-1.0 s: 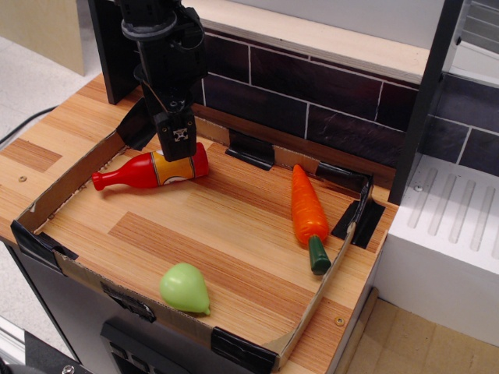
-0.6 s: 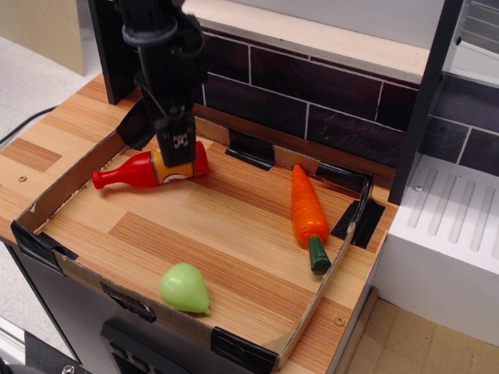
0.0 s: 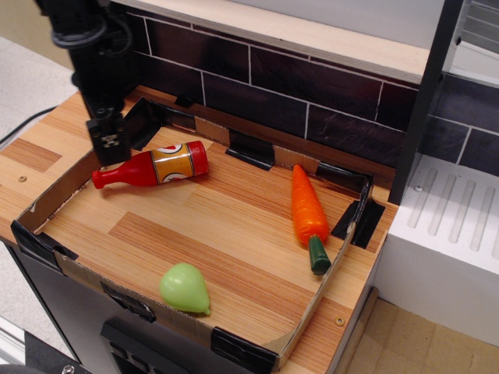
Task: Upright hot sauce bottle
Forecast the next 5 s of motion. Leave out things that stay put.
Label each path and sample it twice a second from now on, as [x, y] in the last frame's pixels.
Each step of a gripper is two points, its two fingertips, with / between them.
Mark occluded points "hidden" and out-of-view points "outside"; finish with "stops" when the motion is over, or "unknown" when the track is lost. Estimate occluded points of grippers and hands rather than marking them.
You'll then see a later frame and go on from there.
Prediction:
red hot sauce bottle: [155, 168] [155, 168] [155, 168] [155, 168] [154, 168] [126, 149] [111, 144] [85, 153] [72, 170] [78, 198] [88, 203]
black robot gripper: [114, 163]/[105, 133] [109, 182]/[99, 150] [116, 199]/[104, 167] [111, 199]/[104, 178] [109, 200]/[104, 183] [71, 172]/[66, 154] [51, 149]/[40, 129] [27, 142]/[16, 117] [20, 153]/[12, 126] [37, 173]/[27, 148] [52, 188]/[39, 156]

